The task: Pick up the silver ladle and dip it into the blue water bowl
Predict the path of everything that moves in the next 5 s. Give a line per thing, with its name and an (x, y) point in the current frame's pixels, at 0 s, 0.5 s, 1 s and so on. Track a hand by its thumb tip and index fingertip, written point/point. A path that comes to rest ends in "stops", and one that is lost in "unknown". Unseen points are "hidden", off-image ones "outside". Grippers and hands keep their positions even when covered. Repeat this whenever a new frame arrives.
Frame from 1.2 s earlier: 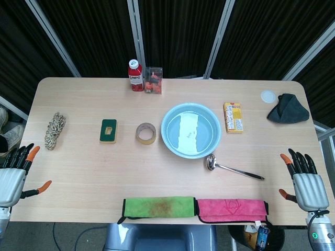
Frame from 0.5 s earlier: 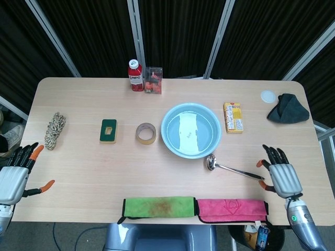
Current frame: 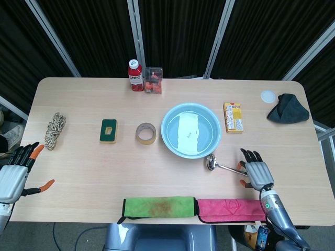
silver ladle: (234, 169) (234, 169) (234, 169) (234, 169) (234, 169) (236, 174) (237, 176) (242, 175) (251, 173) (259, 167) (257, 158)
right robot hand: (241, 181)/(239, 168) (237, 178)/(234, 166) (235, 175)/(232, 164) (236, 174)/(233, 164) (236, 172)/(233, 165) (236, 169)/(234, 166) (239, 170)/(238, 166) (245, 168)/(244, 165) (255, 167)/(253, 163) (263, 161)/(261, 157) (261, 152)/(259, 147)

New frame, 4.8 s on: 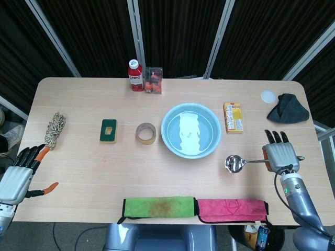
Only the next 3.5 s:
silver ladle: (262, 162) (250, 151) (230, 145) (213, 143) (202, 142) (201, 141) (205, 137) (213, 130)
left robot hand: (58, 183)/(49, 147) (57, 181)/(48, 146) (54, 179)/(45, 145) (51, 177)/(41, 142) (52, 176)/(41, 142) (53, 175)/(43, 141) (54, 177)/(44, 143) (57, 179)/(48, 144)
right robot hand: (266, 156)/(264, 152) (254, 145)/(252, 141) (234, 140)/(232, 135) (220, 138)/(218, 133) (213, 135)/(211, 131) (212, 134)/(210, 130) (215, 133)/(213, 128) (223, 129)/(221, 123)

